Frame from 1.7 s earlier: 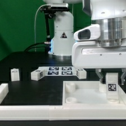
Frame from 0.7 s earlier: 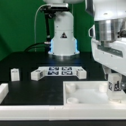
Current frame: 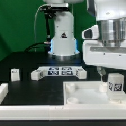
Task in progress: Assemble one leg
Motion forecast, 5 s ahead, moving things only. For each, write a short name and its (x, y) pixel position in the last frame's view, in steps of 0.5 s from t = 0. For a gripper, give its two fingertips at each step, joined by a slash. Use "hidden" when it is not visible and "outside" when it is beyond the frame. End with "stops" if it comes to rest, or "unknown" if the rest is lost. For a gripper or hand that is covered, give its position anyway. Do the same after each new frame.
white tagged table leg: (116, 87) (114, 87) (113, 87) (113, 87) (113, 87) (114, 88) (114, 88) (114, 88) (114, 88) (114, 88) (112, 88)
gripper: (107, 82)/outside (105, 84)/outside (102, 87)/(125, 84) (108, 86)/(118, 85) (109, 86)/(121, 86) (109, 85)/(118, 88) (108, 85)/(119, 89) (101, 85)/(125, 89) (99, 87)/(124, 87) (100, 88)/(122, 86) (106, 88)/(116, 87)

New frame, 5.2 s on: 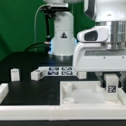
white tagged table leg: (111, 88) (113, 88) (115, 88) (115, 88) (115, 88) (115, 88) (116, 88) (116, 88) (115, 89) stops
white square tabletop: (90, 95) (92, 95) (94, 95) stops
gripper: (106, 87)/(117, 87) (108, 87)/(119, 89) (114, 87)/(120, 90) (108, 86)/outside (106, 88)/outside (106, 88)/outside (111, 88)/(124, 88) (112, 88)/(123, 89) (109, 88)/(119, 91) (108, 87)/(115, 90) (105, 86)/(124, 92)

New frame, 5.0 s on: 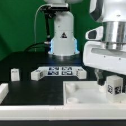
white tagged table leg: (114, 89) (114, 89) (114, 89) (112, 89) (112, 89) (112, 89) (113, 89) (115, 90) stops
white square tabletop: (94, 95) (94, 95) (94, 95) (92, 95) (90, 94) (92, 95) (93, 95) stops
gripper: (105, 86)/(124, 92) (99, 85)/(124, 88) (100, 86)/(123, 86) (105, 86)/(119, 86) (107, 86)/(117, 86) (106, 88)/(118, 89) (109, 87)/(118, 90) (107, 86)/(122, 91) (106, 84)/outside (104, 83)/outside (105, 84)/outside

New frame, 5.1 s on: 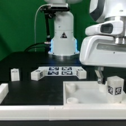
white square tabletop: (94, 95) (92, 93) (93, 94) (93, 94) (92, 94) stops
gripper: (105, 84)/outside (110, 84)/(122, 84) (111, 85)/(122, 85) (111, 83)/(122, 86) (110, 83)/(118, 85) (104, 82)/(123, 86) (102, 81)/outside (102, 81)/outside (98, 80)/(123, 86) (99, 76)/(124, 79) (92, 75)/(117, 77)

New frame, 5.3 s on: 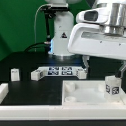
white tagged table leg: (113, 89) (113, 89) (113, 89) (113, 89) (113, 89) (113, 89) (113, 89) (112, 89) (108, 89) (101, 88) (94, 88)
white square tabletop: (92, 94) (92, 94) (92, 94) (92, 94) (92, 94) (92, 94) (92, 94) (92, 94) (89, 93) (85, 92) (82, 92)
gripper: (91, 74)/(117, 77) (86, 66)/(110, 68) (88, 67)/(111, 68) (100, 66)/(124, 67) (97, 70)/(120, 71) (99, 78)/(121, 78) (106, 79)/(122, 79) (108, 79)/(118, 80) (108, 79)/(119, 81) (98, 76)/(107, 81) (90, 72)/(103, 82)

